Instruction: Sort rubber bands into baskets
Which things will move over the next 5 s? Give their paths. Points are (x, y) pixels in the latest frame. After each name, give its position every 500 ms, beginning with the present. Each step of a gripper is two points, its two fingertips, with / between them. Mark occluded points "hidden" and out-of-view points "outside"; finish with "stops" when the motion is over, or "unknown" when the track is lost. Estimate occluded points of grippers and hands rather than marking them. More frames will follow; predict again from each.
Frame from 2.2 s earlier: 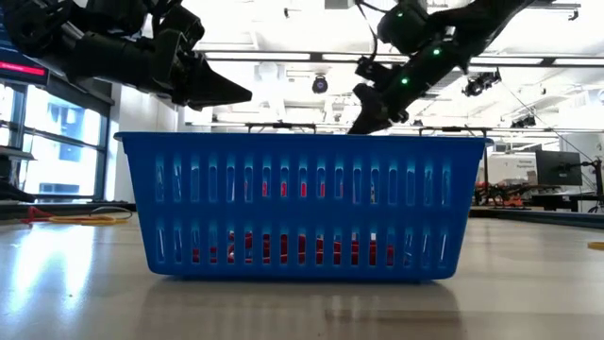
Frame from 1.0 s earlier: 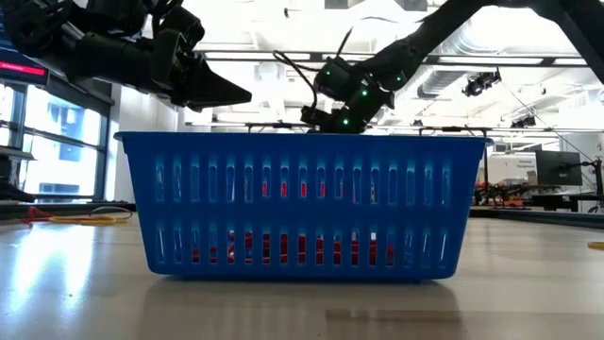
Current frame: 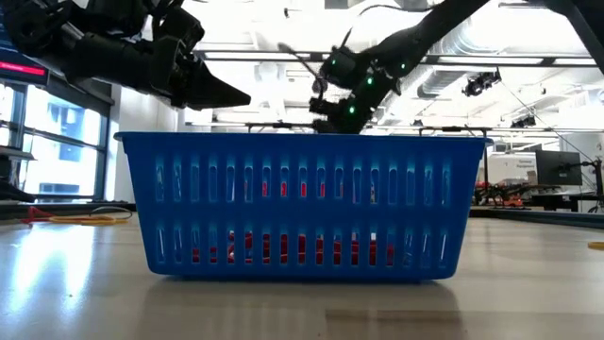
robot's left gripper: (250, 99)/(250, 99) (251, 95)/(251, 95) (250, 96)/(250, 96) (242, 98)/(242, 98) (172, 105)/(172, 105) (28, 144)/(28, 144) outside outside outside (11, 181)/(10, 181) (245, 127)/(245, 127)
robot's right gripper: (314, 168)/(316, 168) (303, 150)/(303, 150) (307, 165)/(307, 165) (341, 155)/(341, 155) (368, 168)/(368, 168) (368, 167)/(368, 167) (368, 161)/(368, 161) (365, 152)/(365, 152) stops

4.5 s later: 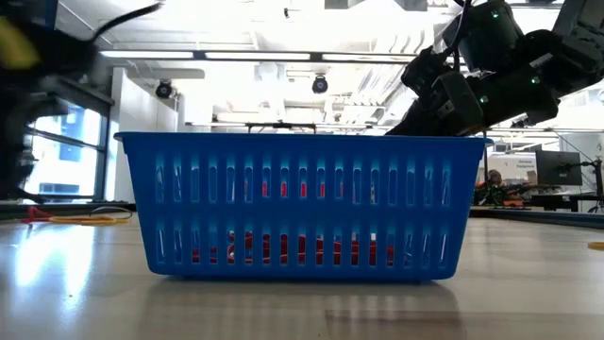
robot's left gripper: (11, 181)/(10, 181) (245, 127)/(245, 127) (300, 144)/(300, 144) (316, 176)/(316, 176) (301, 185)/(301, 185) (290, 191)/(289, 191) (308, 146)/(307, 147) (327, 110)/(327, 109) (274, 81)/(273, 81) (191, 87)/(191, 87) (186, 53)/(186, 53)

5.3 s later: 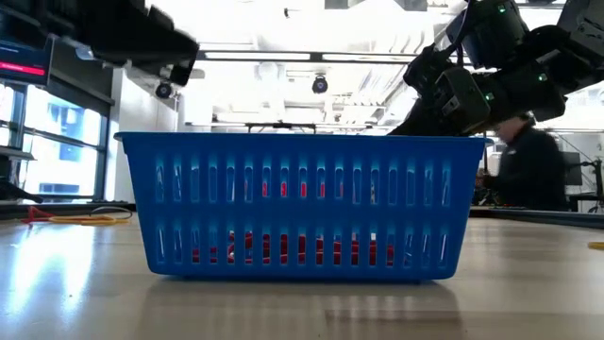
robot's left gripper: (195, 49)/(195, 48) (132, 75)/(132, 75) (22, 79)/(21, 78) outside outside outside outside outside outside outside (98, 138)/(97, 138)
robot's right gripper: (368, 153)/(368, 153) (367, 154)/(367, 154) (368, 155)/(368, 155) (369, 156)/(369, 156) (370, 159)/(370, 159) (371, 161)/(371, 161) stops

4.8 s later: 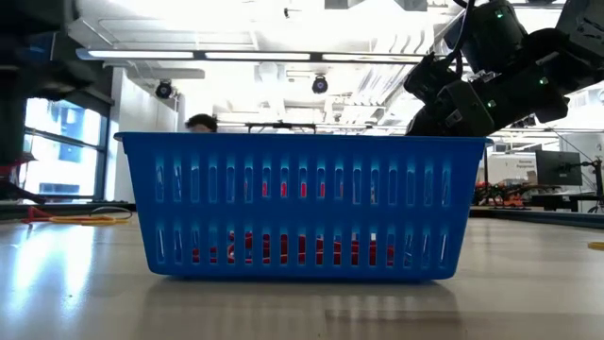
red rubber band: (11, 172) (165, 114) (228, 70) (265, 42) (294, 66) (311, 89) (328, 111) (323, 246) stops
robot's left gripper: (16, 163)/(16, 163) (177, 109)/(177, 109) (262, 44)/(262, 44) outside (306, 60)/(306, 60) (304, 93)/(304, 93) (299, 118)/(295, 111) (297, 131)/(282, 108) (287, 66)/(286, 65) (272, 67)/(272, 67) (255, 84)/(255, 84)

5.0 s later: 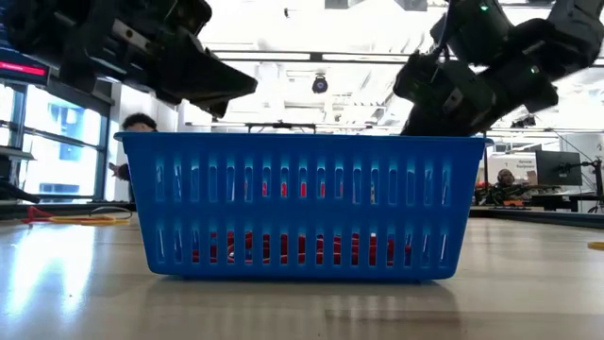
robot's left gripper: (255, 84)/(255, 84) (237, 84)/(237, 84) (238, 81)/(238, 81) (238, 78)/(238, 78) (238, 79)/(238, 78) (238, 79)/(238, 79) (237, 78)/(237, 78) (238, 77)/(238, 77) stops
robot's right gripper: (372, 167)/(372, 167) (433, 166)/(428, 173) outside/(594, 158) outside outside outside outside outside (487, 147)/(487, 147) (329, 132)/(329, 132) (315, 175)/(315, 175)

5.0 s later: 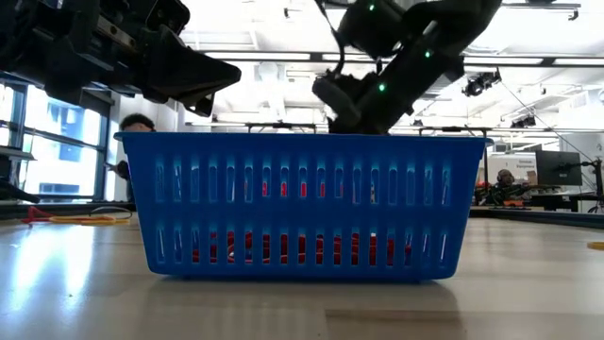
robot's left gripper: (239, 73)/(239, 73) (239, 72)/(239, 72) (242, 68)/(242, 68) (244, 63)/(244, 63) (236, 88)/(236, 88) (236, 115)/(236, 115) (190, 160)/(190, 160) (162, 182)/(164, 182) (164, 198)/(170, 200) (162, 204)/(168, 206) (171, 203)/(176, 204)
robot's right gripper: (315, 175)/(315, 175) (318, 186)/(318, 186) (309, 181)/(320, 187) (315, 144)/(316, 144) (320, 131)/(320, 131) (371, 108)/(371, 108) (382, 106)/(382, 106) stops

